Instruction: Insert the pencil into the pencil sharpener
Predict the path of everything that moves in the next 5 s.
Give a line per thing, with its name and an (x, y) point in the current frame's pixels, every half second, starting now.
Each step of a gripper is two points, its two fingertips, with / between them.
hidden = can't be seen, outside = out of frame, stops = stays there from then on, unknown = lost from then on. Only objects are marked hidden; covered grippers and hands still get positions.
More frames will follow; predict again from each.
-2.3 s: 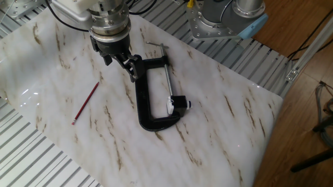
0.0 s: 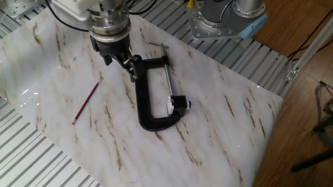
gripper: (134, 78)/(111, 63) (134, 78)/(111, 63) (134, 78)/(111, 63) (120, 72)/(120, 72) (115, 71)/(115, 71) (115, 71)/(115, 71) (114, 72)/(114, 71) (114, 72)/(113, 72) (115, 73)/(115, 73) (115, 74)/(114, 74) (118, 70)/(115, 68)

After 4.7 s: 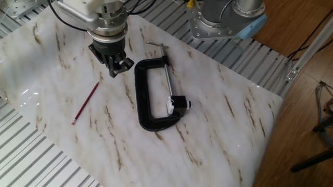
gripper: (115, 74)/(114, 74) (117, 71)/(112, 68) (106, 83)/(97, 80) (104, 90)/(93, 87) (101, 93)/(91, 90) (96, 100)/(86, 98) (98, 101)/(87, 98) (98, 100)/(87, 97) (94, 100)/(85, 98) (92, 101)/(84, 100) (92, 103)/(84, 101)

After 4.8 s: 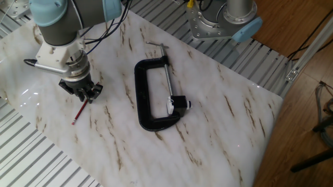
red pencil: (85, 103) (85, 103) (85, 103) (86, 103) (88, 99) (91, 94) (95, 91) (100, 86) (107, 80) (117, 81) (119, 82)
gripper: (92, 102)/(84, 100) (92, 103)/(84, 101) (91, 104)/(84, 102) (88, 102)/(87, 102) (85, 100)/(85, 100) (89, 94)/(89, 94) (98, 90)/(98, 90) (101, 90)/(101, 90) (107, 80)/(107, 80) (122, 80)/(122, 80) (120, 80)/(120, 80)

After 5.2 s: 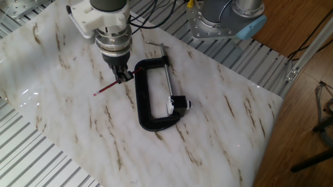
red pencil: (118, 82) (129, 83) (125, 85) (117, 87) (116, 88) (115, 88) (113, 88) (114, 93) (118, 103) (123, 115) (127, 121)
gripper: (121, 81)/(121, 80) (132, 81)/(132, 81) (130, 84)/(130, 83) (120, 86)/(120, 86) (119, 88)/(119, 87) (118, 88)/(118, 88) (116, 87)/(116, 87) (116, 90)/(116, 89) (120, 102)/(120, 102) (127, 117)/(127, 116) (129, 121)/(129, 121)

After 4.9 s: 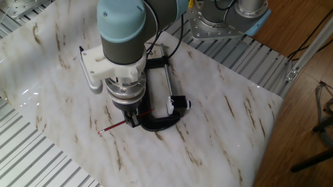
red pencil: (126, 121) (129, 123) (131, 125) (130, 125) (127, 122) (125, 120) (124, 121) (123, 121) (121, 117) (123, 114) (128, 113)
gripper: (129, 120)/(129, 120) (130, 122)/(130, 122) (134, 124)/(134, 123) (133, 124)/(133, 124) (131, 123)/(131, 123) (129, 119)/(129, 119) (127, 121)/(127, 120) (126, 120)/(126, 120) (124, 117)/(123, 116) (125, 113)/(125, 113) (130, 113)/(130, 113)

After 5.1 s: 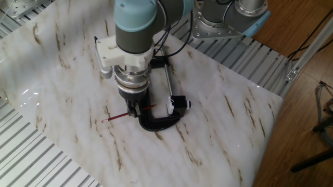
red pencil: (129, 113) (133, 113) (136, 113) (138, 114) (140, 114) (141, 114) (143, 114) (144, 113) stops
gripper: (131, 113)/(131, 113) (136, 112)/(136, 112) (139, 113)/(139, 113) (140, 114)/(140, 113) (143, 114)/(142, 113) (144, 114)/(144, 114) (145, 114)/(145, 114) (147, 112)/(147, 112) stops

